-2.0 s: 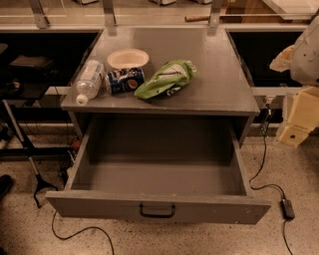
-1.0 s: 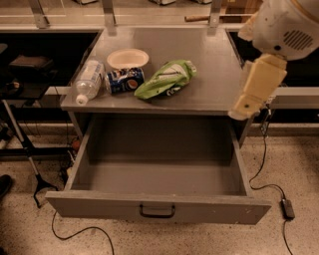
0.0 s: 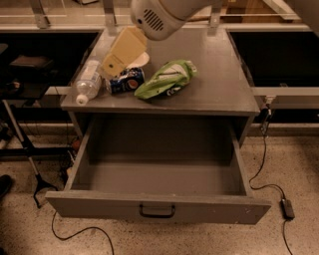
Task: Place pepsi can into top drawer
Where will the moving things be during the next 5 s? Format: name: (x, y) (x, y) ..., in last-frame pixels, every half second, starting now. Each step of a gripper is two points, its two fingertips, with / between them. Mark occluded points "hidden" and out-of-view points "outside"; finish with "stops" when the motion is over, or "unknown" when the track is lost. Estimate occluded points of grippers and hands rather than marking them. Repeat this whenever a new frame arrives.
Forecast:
robot gripper with yellow fingers: (104, 76)/(141, 21) (106, 77)/(144, 24) (107, 81)/(145, 32) (105, 83)/(141, 40) (97, 82)/(135, 44) (96, 83)/(135, 46) (98, 86)/(139, 51) (101, 90)/(144, 58) (102, 93)/(147, 62) (106, 93)/(150, 63) (108, 93)/(151, 64)

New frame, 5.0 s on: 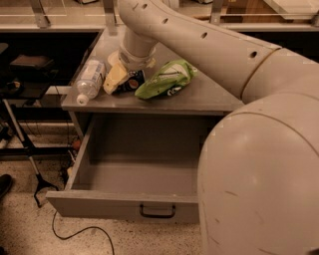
blue pepsi can: (125, 80) (125, 80) (125, 80) (125, 80) (125, 80) (125, 80) (125, 80) (125, 81) (126, 81) (132, 74) (140, 61)
robot gripper with yellow fingers: (108, 93)/(151, 64) (109, 92)/(151, 66) (107, 90)/(153, 65) (105, 89)/(152, 66) (103, 88)/(152, 67) (101, 87)/(150, 68) (99, 86)/(150, 68) (104, 89)/(146, 70) (106, 90)/(145, 71) (111, 83)/(150, 63) (119, 69)/(159, 49)

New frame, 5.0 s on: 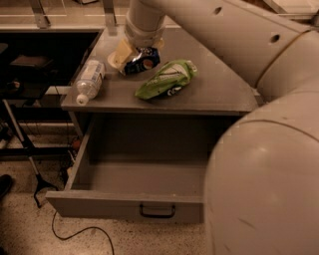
blue pepsi can: (140, 61) (146, 53) (149, 54) (162, 84) (176, 115) (172, 139) (164, 149) (167, 152) (172, 156) (177, 159) (182, 160)
robot gripper with yellow fingers: (119, 69)/(159, 49) (126, 66)/(163, 41) (132, 73)/(168, 42) (148, 103)/(181, 71) (163, 132)/(193, 100) (159, 152)/(189, 125) (149, 157)/(183, 136) (150, 161)/(187, 141) (154, 164)/(192, 146) (158, 167)/(197, 150) (163, 167)/(203, 152)

